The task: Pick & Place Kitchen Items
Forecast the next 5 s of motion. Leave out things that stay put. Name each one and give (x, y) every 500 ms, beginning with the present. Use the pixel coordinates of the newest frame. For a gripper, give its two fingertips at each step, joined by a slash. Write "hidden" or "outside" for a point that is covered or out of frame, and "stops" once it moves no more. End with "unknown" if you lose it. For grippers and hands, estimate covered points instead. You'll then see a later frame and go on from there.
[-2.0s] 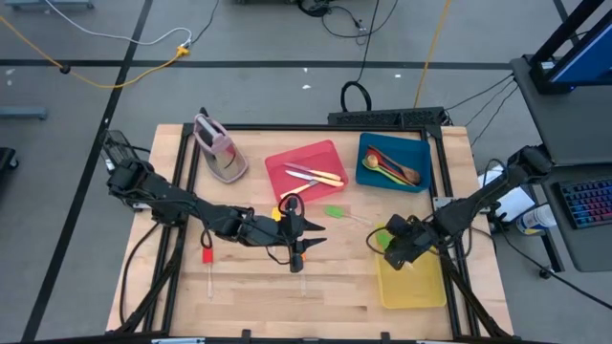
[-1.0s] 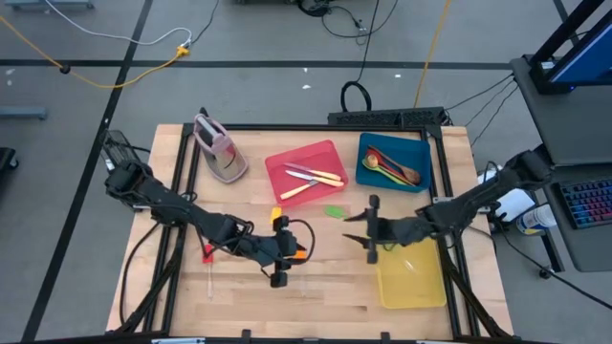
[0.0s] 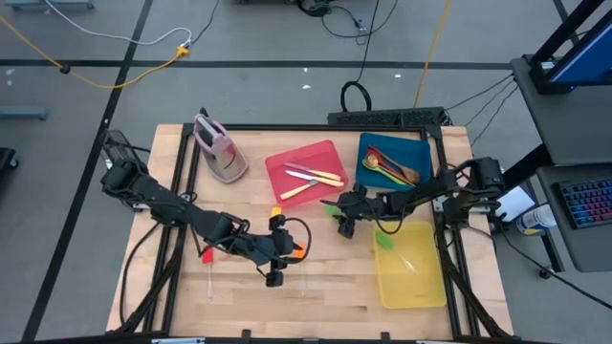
green spatula with clear handle: (347, 215) (345, 214) (347, 215) (348, 216) (348, 216) (348, 216) (347, 215) (350, 218) (363, 226) (381, 232) (397, 243)
robot's right gripper: (333, 215)/(338, 204) (338, 214)/(339, 210) (336, 215)/(337, 211) (336, 222)/(336, 222) (332, 219)/(335, 209) (331, 212)/(335, 201) (333, 207)/(333, 207) (328, 214)/(328, 212) (343, 224)/(344, 223) (363, 226)/(363, 225) (384, 235)/(385, 234)

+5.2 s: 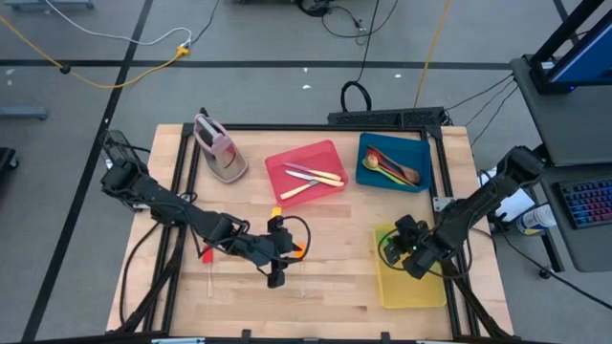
green spatula with clear handle: (404, 247) (404, 246) (401, 248) (392, 250) (386, 245) (381, 242) (384, 245) (387, 249) stops
robot's left gripper: (302, 251)/(302, 260) (302, 251)/(303, 260) (302, 251)/(303, 260) (302, 251)/(303, 260) (302, 251)/(303, 260) (296, 247)/(298, 255) (250, 259)/(255, 265) (215, 257)/(222, 262) (202, 253)/(210, 261) (186, 251)/(200, 260) (193, 251)/(206, 261)
robot's right gripper: (389, 238)/(389, 238) (389, 236)/(391, 235) (384, 239)/(387, 237) (371, 247)/(373, 244) (368, 245)/(369, 242) (359, 236)/(360, 232) (346, 238)/(350, 228) (343, 237)/(347, 227) stops

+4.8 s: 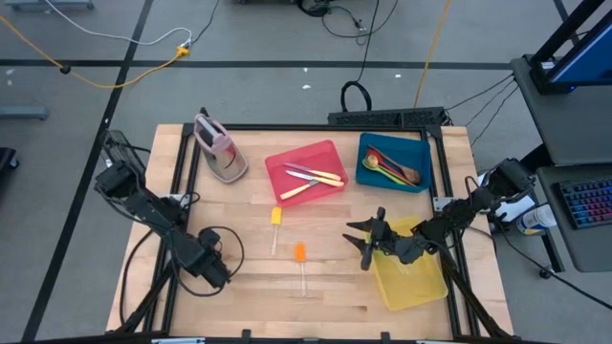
red spatula with clear handle: hidden (218, 269) (217, 268) (218, 264) (227, 258) (258, 253) (293, 244) (295, 240) (295, 236) (296, 224) (300, 225)
robot's left gripper: (192, 253)/(205, 262) (200, 247)/(212, 255) (209, 253)/(221, 259) (205, 250)/(214, 255) (215, 253)/(219, 255) (254, 252)/(257, 256) (294, 243)/(295, 249) (298, 236)/(298, 242) (298, 232)/(298, 238) (299, 220)/(300, 226) (299, 219)/(300, 224)
robot's right gripper: (343, 234)/(346, 225) (343, 234)/(346, 225) (342, 237)/(345, 228) (341, 237)/(344, 228) (341, 237)/(344, 228) (340, 232)/(343, 224) (335, 237)/(336, 228) (304, 247)/(305, 237) (295, 247)/(294, 236) (292, 237)/(292, 228) (292, 228)/(292, 227)

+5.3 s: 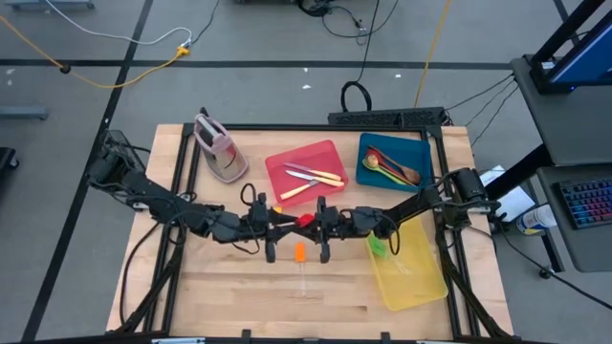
robot's right gripper: (292, 228)/(292, 227) (292, 238)/(292, 238) (293, 240)/(293, 239) (293, 239)/(292, 239) (292, 239)/(292, 239) (292, 238)/(292, 237) (292, 234)/(292, 233) (292, 237)/(292, 237) stops

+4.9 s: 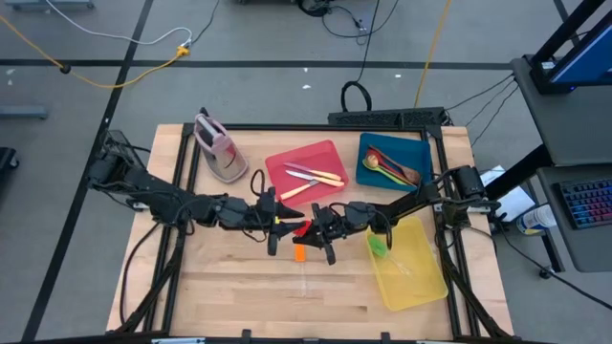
red spatula with clear handle: (301, 232) (301, 231) (301, 231) (301, 231) (300, 232) (300, 232) (300, 232) (300, 232) (299, 229) (300, 235) (313, 250)
robot's left gripper: (304, 216)/(305, 224) (309, 216)/(310, 224) (310, 217)/(310, 222) (308, 224)/(308, 224) (306, 229)/(306, 229) (305, 230)/(305, 230) (304, 230)/(304, 230) (303, 230)/(304, 232) (303, 225)/(304, 232) stops
robot's right gripper: (293, 240)/(293, 239) (293, 238)/(293, 238) (293, 238)/(293, 238) (293, 239)/(293, 238) (293, 238)/(293, 238) (293, 238)/(293, 237) (293, 238)/(293, 237) (293, 237)/(293, 237) (293, 236)/(293, 236) (295, 240)/(295, 240) (309, 261)/(308, 260)

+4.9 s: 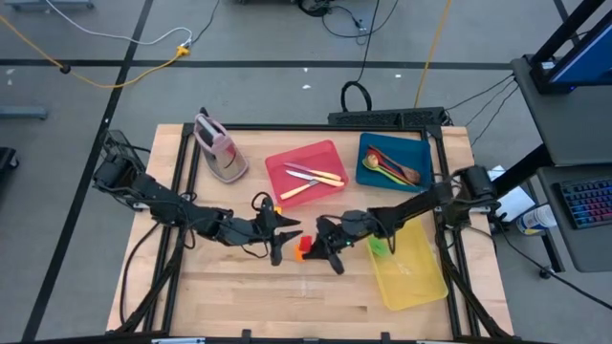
red spatula with clear handle: (304, 248) (346, 255) (379, 252) (401, 251) (408, 252) stops
robot's left gripper: (300, 223)/(302, 232) (300, 224)/(302, 232) (300, 224)/(302, 232) (300, 224)/(302, 232) (300, 223)/(302, 232) (300, 223)/(302, 232) (298, 224)/(301, 232) (286, 220)/(290, 226) (276, 210)/(281, 215) (270, 208)/(280, 216) (273, 213)/(284, 221)
robot's right gripper: (302, 256)/(302, 256) (344, 264)/(344, 263) (386, 260)/(386, 259) (409, 259)/(410, 259) (414, 265)/(417, 263) (406, 259)/(408, 256) (375, 244)/(375, 239) (364, 231)/(365, 226) (357, 226)/(359, 221) stops

